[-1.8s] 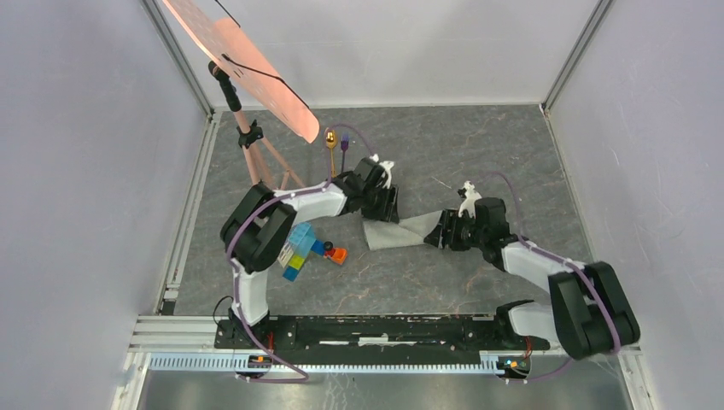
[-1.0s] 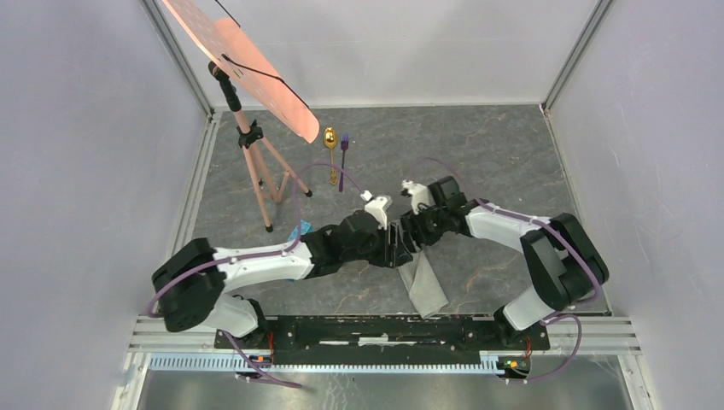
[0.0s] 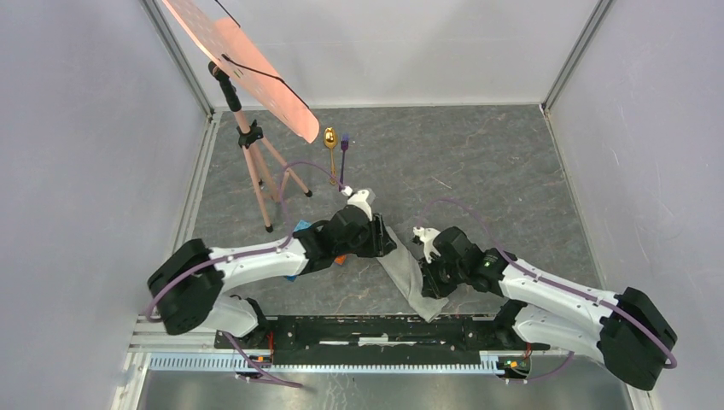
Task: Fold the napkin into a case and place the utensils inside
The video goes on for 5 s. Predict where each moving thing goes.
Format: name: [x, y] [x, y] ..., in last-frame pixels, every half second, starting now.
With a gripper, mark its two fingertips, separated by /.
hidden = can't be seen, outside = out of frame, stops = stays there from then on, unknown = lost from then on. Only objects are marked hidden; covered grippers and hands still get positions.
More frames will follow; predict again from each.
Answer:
gold spoon: [331, 154] [331, 154] [331, 154] [331, 154] [331, 154] [331, 154] [331, 154] [331, 154] [333, 154] [347, 157] [361, 160]
robot's left gripper: [384, 244]/[395, 245] [389, 247]/[400, 247] [382, 248]/[392, 248] [384, 245]/[395, 244] [376, 244]/[390, 245] [345, 212]/[370, 212] [332, 170]/[353, 168] [327, 151]/[340, 148] [329, 155]/[333, 154] [332, 152]/[332, 152] [353, 144]/[353, 144]
robot's right gripper: [422, 293]/[424, 292] [430, 270]/[434, 268] [429, 284]/[430, 284] [428, 282]/[429, 282] [428, 287]/[434, 285] [409, 254]/[425, 244] [414, 251]/[431, 240] [413, 254]/[430, 242] [415, 252]/[432, 241] [416, 254]/[434, 243] [420, 257]/[436, 248]

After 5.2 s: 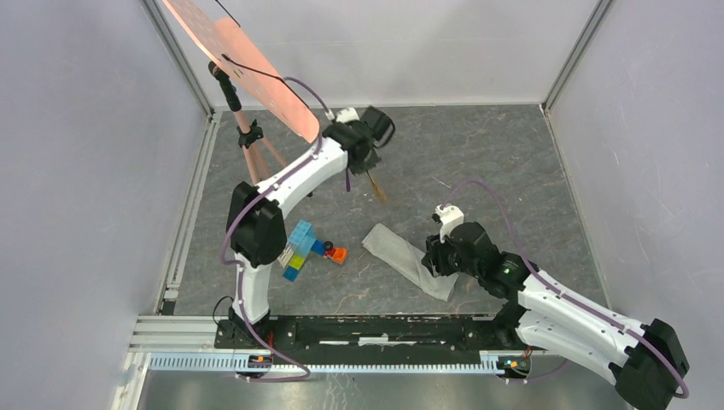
gold spoon: [371, 179] [379, 224] [377, 247] [377, 252] [390, 247] [393, 238] [393, 229] [394, 236] [394, 243] stops
robot's left gripper: [364, 167]/[364, 167] [371, 211]/[371, 211] [367, 232]/[367, 232] [366, 239]/[366, 239] [381, 230]/[381, 230] [380, 238]/[391, 230] [369, 230]/[385, 221] [371, 219]/[371, 219] stops
robot's right gripper: [422, 260]/[434, 255] [430, 272]/[433, 271] [434, 275]/[435, 275] [434, 276]/[438, 274] [406, 269]/[419, 258] [403, 254]/[403, 254] [409, 249]/[409, 249] [408, 257]/[408, 257] [381, 230]/[387, 220] [378, 238]/[383, 230] [378, 234]/[378, 234]

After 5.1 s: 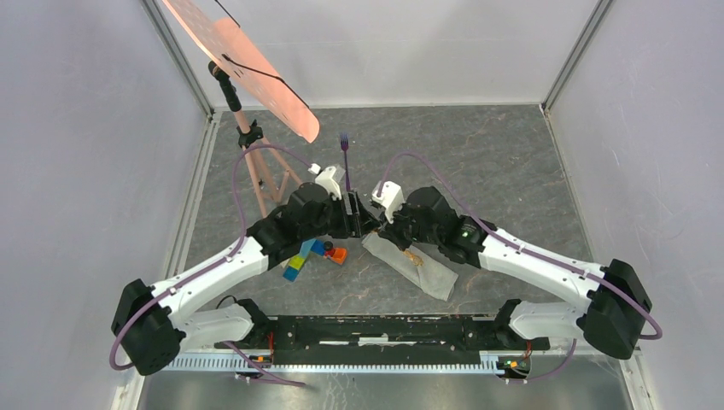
robot's left gripper: [360, 223]/[378, 223] [354, 240]/[358, 239] [358, 241]/[361, 241] [350, 241]/[357, 239] [371, 242]/[372, 242] [376, 245]/[376, 245] [375, 248]/[375, 248] [377, 244]/[377, 244] [364, 209]/[381, 205] [347, 164]/[365, 161] [342, 157]/[350, 155]
robot's right gripper: [381, 231]/[381, 231] [377, 237]/[377, 237] [370, 234]/[370, 234] [381, 241]/[381, 241] [388, 242]/[388, 242] [396, 248]/[396, 248] [401, 247]/[401, 247] [402, 249]/[404, 245] [411, 226]/[434, 210] [428, 238]/[456, 225] [426, 237]/[454, 224]

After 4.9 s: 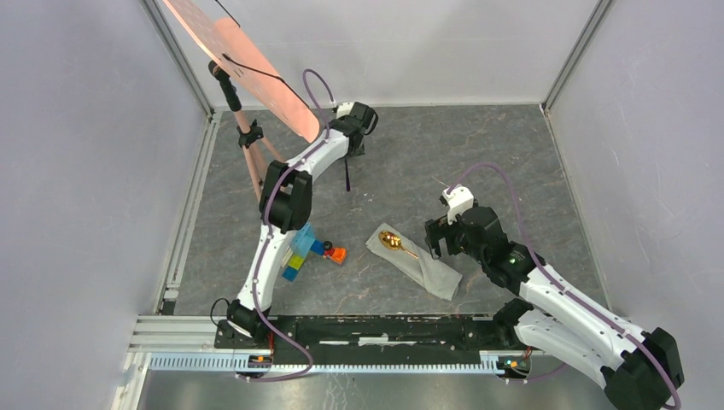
purple fork: [345, 161] [348, 169] [378, 195] [395, 212] [399, 220] [399, 234] [397, 245] [392, 245] [386, 243] stops
robot's left gripper: [340, 156]/[353, 154] [349, 165]/[349, 165] [391, 182]/[391, 182] [393, 204]/[393, 204] [395, 211]/[399, 211] [366, 218]/[380, 221] [376, 221]/[376, 221] [372, 221]/[372, 221] [361, 220]/[361, 220] stops
robot's right gripper: [426, 238]/[454, 224] [420, 243]/[446, 228] [387, 229]/[407, 219] [388, 225]/[393, 223] [387, 231]/[387, 231] [391, 252]/[391, 252] [392, 263]/[392, 263] [385, 265]/[385, 265] [371, 233]/[383, 216] [365, 237]/[369, 230] [366, 232]/[366, 232]

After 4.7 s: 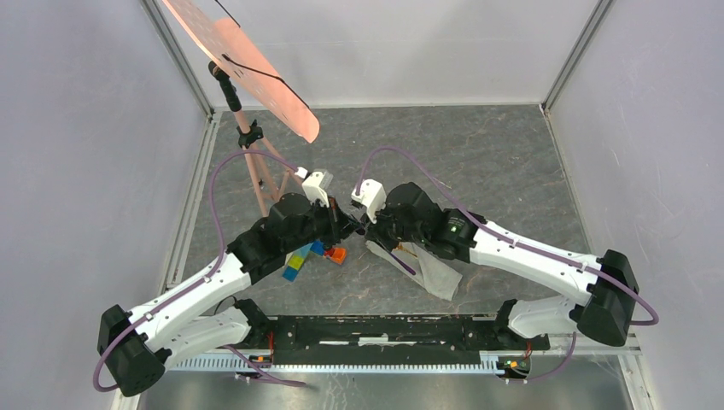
purple fork: [382, 246] [385, 240] [385, 241] [389, 247] [395, 254] [401, 259] [404, 261] [405, 261] [406, 263] stops
robot's left gripper: [359, 223]/[359, 223] [351, 222]/[365, 223] [336, 228]/[351, 226] [339, 230]/[355, 228] [340, 230]/[356, 229] [340, 231]/[356, 229] [354, 240]/[355, 240] [373, 255]/[373, 255] [382, 251]/[382, 251] stops
robot's right gripper: [366, 235]/[367, 232] [371, 234]/[371, 234] [369, 230]/[369, 230] [376, 242]/[376, 242] [386, 246]/[386, 246] [393, 256]/[393, 256] [395, 257]/[395, 257] [395, 254]/[395, 254] [396, 256]/[396, 256] [401, 265]/[401, 265] [403, 263]/[403, 263]

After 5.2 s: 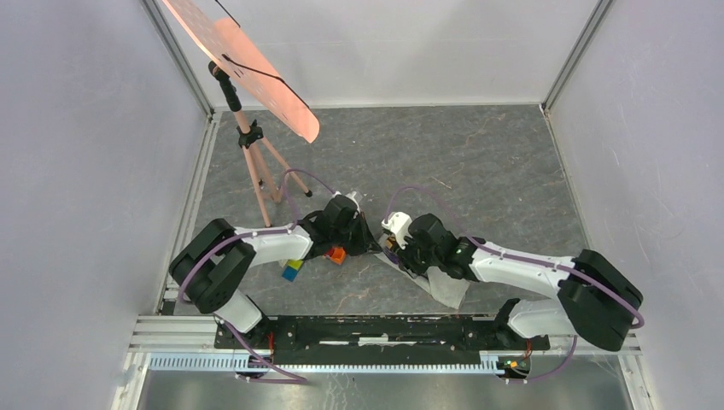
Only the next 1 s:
robot's left gripper: [381, 250]/[381, 250] [368, 237]/[379, 235] [276, 225]/[282, 236]
robot's right gripper: [400, 267]/[406, 258] [404, 232]/[429, 207] [493, 191]/[533, 172]

